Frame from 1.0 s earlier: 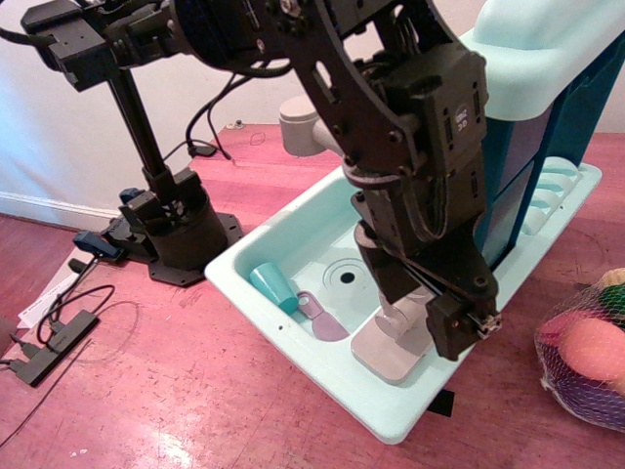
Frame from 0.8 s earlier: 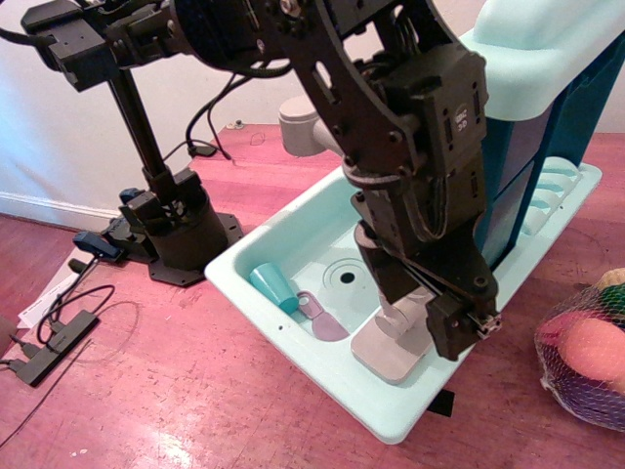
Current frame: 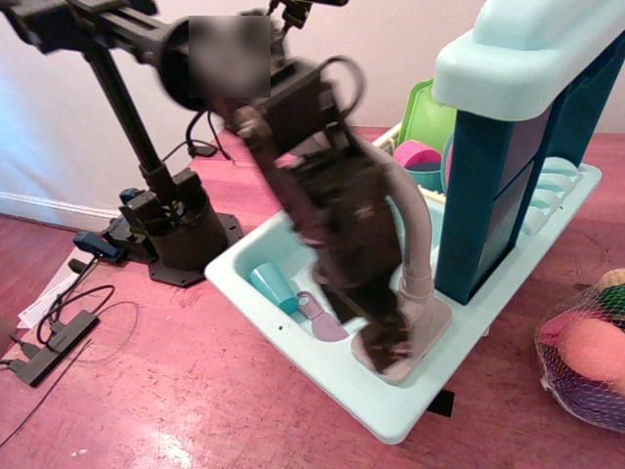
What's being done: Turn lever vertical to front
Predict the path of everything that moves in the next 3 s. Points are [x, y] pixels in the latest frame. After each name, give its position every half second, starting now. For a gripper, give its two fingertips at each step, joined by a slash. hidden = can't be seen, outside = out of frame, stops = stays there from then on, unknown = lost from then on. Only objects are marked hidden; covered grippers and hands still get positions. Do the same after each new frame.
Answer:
black robot gripper: [386, 352]/[352, 315] [329, 315]/[302, 278] [263, 263]/[246, 221] stops

